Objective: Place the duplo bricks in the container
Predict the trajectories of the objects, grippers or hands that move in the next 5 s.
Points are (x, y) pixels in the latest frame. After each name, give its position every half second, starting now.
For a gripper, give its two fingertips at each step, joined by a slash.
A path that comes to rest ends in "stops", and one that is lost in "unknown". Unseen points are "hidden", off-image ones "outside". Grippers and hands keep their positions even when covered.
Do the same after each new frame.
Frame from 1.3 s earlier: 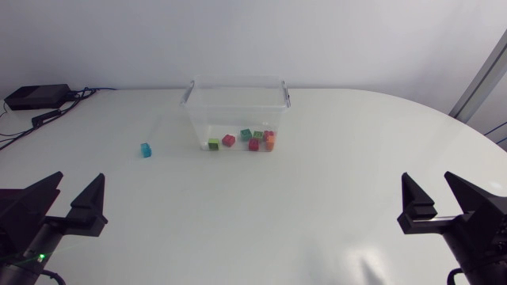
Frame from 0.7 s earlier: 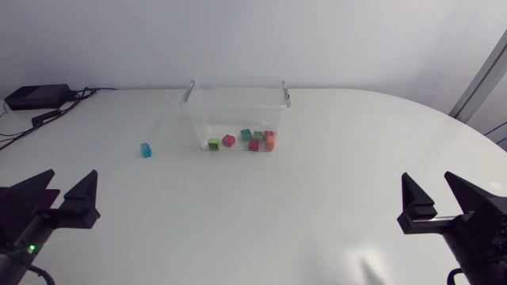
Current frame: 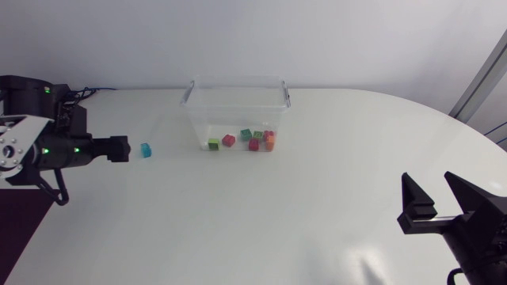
light blue duplo brick: (146, 150) (146, 150) (146, 150) (145, 150) (140, 145) (143, 122) (160, 93) (196, 85) (224, 132) stops
left gripper: (82, 143)/(120, 142) (104, 145)/(137, 144) (125, 146)/(153, 145) (135, 149)/(152, 148) (134, 145)/(145, 144) (137, 122)/(148, 122) (159, 91)/(172, 92) (179, 79)/(207, 85) (152, 83)/(185, 88) (70, 97)/(124, 97) (17, 139)/(65, 136)

